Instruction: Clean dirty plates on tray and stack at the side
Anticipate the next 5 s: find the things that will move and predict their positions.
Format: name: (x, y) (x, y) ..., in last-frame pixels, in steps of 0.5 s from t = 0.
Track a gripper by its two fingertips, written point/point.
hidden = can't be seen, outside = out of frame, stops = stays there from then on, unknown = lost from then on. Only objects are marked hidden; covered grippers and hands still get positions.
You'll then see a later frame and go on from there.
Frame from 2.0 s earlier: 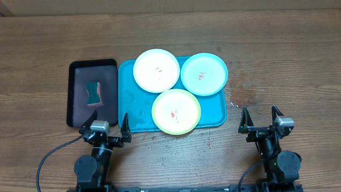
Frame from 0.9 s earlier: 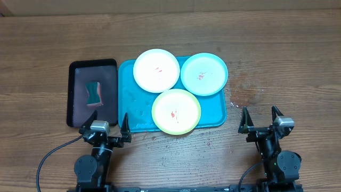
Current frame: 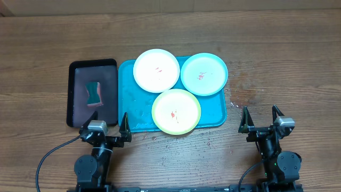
green and pink sponge: (94, 94) (94, 94) (94, 94) (94, 94) (94, 94) (94, 94) (94, 94) (95, 96) (93, 83) (108, 82) (150, 91)
robot's left gripper: (98, 112)/(125, 113) (92, 111)/(121, 111) (91, 105)/(120, 102) (91, 95)/(119, 89) (72, 80)/(100, 70) (82, 90)/(105, 82) (88, 97)/(102, 92) (93, 94)/(93, 93) (91, 78)/(91, 78) (103, 77)/(103, 77) (153, 83)/(153, 83)
robot's right gripper: (245, 108)/(273, 107) (246, 103)/(273, 103) (236, 93)/(262, 95) (228, 85)/(252, 85) (214, 91)/(237, 90) (212, 91)/(235, 90) (212, 91)/(235, 90) (212, 91)/(235, 90) (208, 93)/(230, 92) (194, 111)/(213, 108) (197, 112)/(211, 109)

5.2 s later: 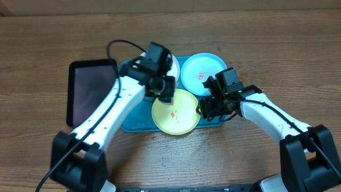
green and pink sponge: (167, 94) (181, 108) (178, 112) (179, 108) (187, 116) (188, 110) (188, 112) (181, 115) (158, 99) (119, 91) (99, 91)
yellow-green plate: (176, 111) (177, 112) (179, 113) (180, 113) (182, 114) (181, 114) (181, 114) (181, 113) (181, 113) (183, 113) (185, 103)
robot's left gripper: (168, 91)/(168, 91) (185, 107)/(185, 107) (175, 110)/(175, 110) (185, 108)/(185, 108) (181, 112)/(181, 112) (173, 97)/(173, 97) (190, 114)/(190, 114) (176, 112)/(176, 112) (163, 98)/(163, 98) (115, 87)/(115, 87) (90, 88)/(90, 88)
robot's right gripper: (197, 112)/(210, 109) (199, 113)/(204, 112) (201, 112)/(203, 112) (201, 112)/(203, 112) (203, 112)/(204, 112) (203, 112)/(204, 112) (202, 112)/(204, 112) (202, 113)/(204, 112) (200, 113)/(207, 112) (203, 113)/(203, 113) (210, 88)/(210, 88)

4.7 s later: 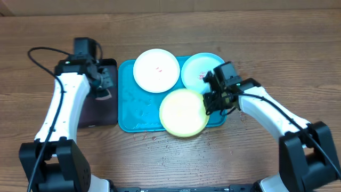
green and pink sponge: (102, 90) (96, 92) (97, 94) stops
yellow-green plate: (184, 113) (185, 97) (182, 83) (185, 75) (182, 75) (181, 72) (181, 66) (222, 53) (259, 59) (259, 74) (257, 77)
robot's left gripper: (102, 86)/(102, 86) (92, 88)/(92, 88) (94, 91)/(95, 91) (90, 92)/(101, 90) (91, 92)/(103, 90) stops
robot's right gripper: (206, 106)/(206, 106) (207, 85)/(207, 85) (202, 77)/(202, 77) (205, 73)/(205, 73) (201, 74)/(201, 74) (201, 72)/(201, 72) (199, 66)/(199, 66) (244, 58)/(244, 58) (285, 74)/(285, 74) (276, 87)/(277, 89) (244, 74)/(256, 82)

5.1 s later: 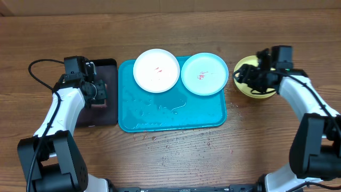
light blue plate: (205, 74) (205, 74) (205, 74) (205, 78) (203, 91) (183, 106) (180, 109) stops
robot's left gripper: (91, 93)/(103, 91) (92, 93)/(104, 91) (92, 93)/(105, 91) (92, 93)/(105, 91) (92, 94)/(105, 92) (92, 94)/(105, 92) (94, 95)/(104, 93) (99, 96)/(99, 96) (92, 100)/(105, 98) (100, 99)/(100, 99) (90, 96)/(103, 93)
robot's right gripper: (234, 76)/(246, 81) (224, 77)/(234, 80) (224, 80)/(229, 81) (227, 83)/(227, 83) (228, 93)/(228, 93) (203, 105)/(203, 105) stops

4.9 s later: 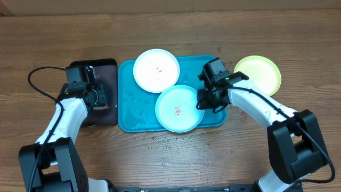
green and pink sponge: (100, 98) (101, 99) (98, 94) (93, 91) (90, 86) (82, 75) (80, 71) (96, 77) (157, 89) (189, 107) (172, 104)
robot's left gripper: (90, 96)/(104, 93) (100, 99)/(101, 99) (96, 93)/(96, 93) (92, 92)/(92, 92) (92, 86)/(92, 86) (82, 73)/(82, 73) (80, 71)/(80, 71) (96, 78)/(96, 78) (157, 89)/(157, 89) (189, 107)/(189, 107) (172, 103)/(172, 103)

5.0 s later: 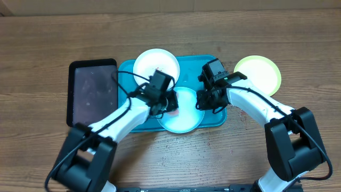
green and pink sponge: (172, 104) (187, 106) (174, 107) (178, 99) (178, 108) (167, 100) (123, 97) (108, 96) (104, 95) stops
light blue plate: (180, 110) (180, 110) (180, 110) (180, 110) (180, 110) (181, 110) (181, 110) (189, 99) (193, 86) (189, 74) (192, 70)
robot's left gripper: (172, 103)/(172, 103) (186, 106)/(186, 106) (173, 108)/(173, 108) (179, 100)/(179, 100) (176, 109)/(176, 109) (165, 100)/(165, 100) (116, 95)/(116, 95) (104, 96)/(104, 96) (101, 94)/(103, 94) (99, 95)/(102, 95) (97, 95)/(104, 95)
robot's right gripper: (203, 105)/(203, 105) (203, 105)/(203, 105) (203, 105)/(203, 105) (203, 105)/(203, 105) (203, 105)/(203, 105) (203, 105)/(203, 105) (204, 105)/(204, 105) (212, 91)/(212, 91) (214, 78)/(214, 78) (209, 73)/(209, 73) (212, 72)/(212, 72)

